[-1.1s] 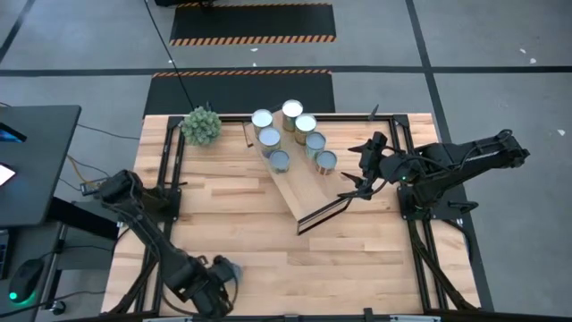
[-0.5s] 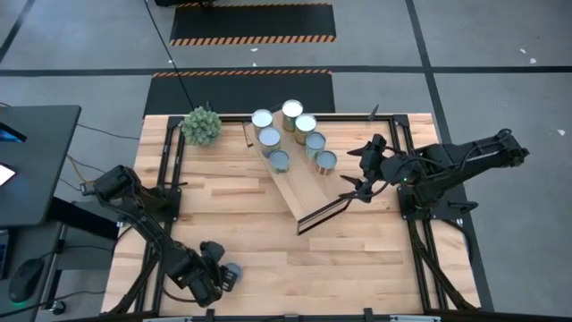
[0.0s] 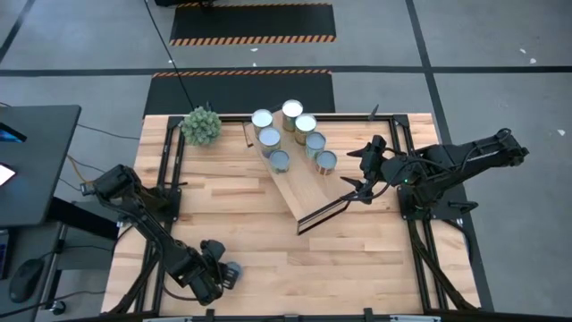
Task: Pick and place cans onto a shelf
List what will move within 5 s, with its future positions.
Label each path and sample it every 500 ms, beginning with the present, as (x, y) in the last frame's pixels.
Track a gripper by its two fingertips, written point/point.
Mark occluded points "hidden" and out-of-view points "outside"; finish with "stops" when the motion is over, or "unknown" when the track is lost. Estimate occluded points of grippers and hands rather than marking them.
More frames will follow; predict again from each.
small silver-topped can: (231, 270) (246, 249) (261, 228) (274, 196) (282, 183) (287, 182) stops
robot's left gripper: (221, 272)/(225, 274) (228, 266)/(229, 266) (249, 239)/(249, 239) (263, 190)/(263, 190) (276, 182)/(276, 182) (277, 182)/(277, 182) (276, 179)/(277, 179) (279, 178)/(281, 178) (276, 177)/(285, 178) (291, 183)/(295, 188) (299, 190)/(299, 190)
robot's right gripper: (340, 177)/(347, 155) (340, 177)/(347, 155) (340, 177)/(347, 155) (339, 177)/(346, 154) (340, 176)/(346, 153) (344, 176)/(349, 152) (343, 176)/(349, 152) (342, 176)/(348, 152) (342, 176)/(348, 153) (360, 178)/(362, 157) (379, 178)/(372, 158)

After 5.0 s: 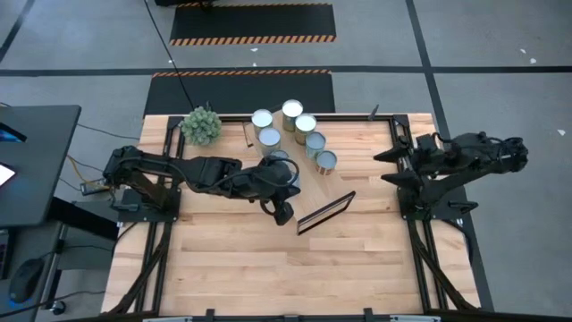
robot's left gripper: (299, 190)/(299, 190) (300, 196)/(300, 196) (278, 179)/(278, 179) (259, 175)/(259, 175) (227, 169)/(227, 169) (210, 170)/(210, 170) (201, 155)/(201, 155) (206, 154)/(206, 154) (209, 152)/(209, 152) (216, 157)/(216, 157) (219, 160)/(219, 160)
robot's right gripper: (379, 178)/(372, 158) (381, 174)/(376, 166) (394, 172)/(389, 167) (387, 182)/(384, 180) (377, 172)/(375, 170) (374, 157)/(373, 156) (372, 153)/(372, 152) (369, 149)/(369, 149) stops

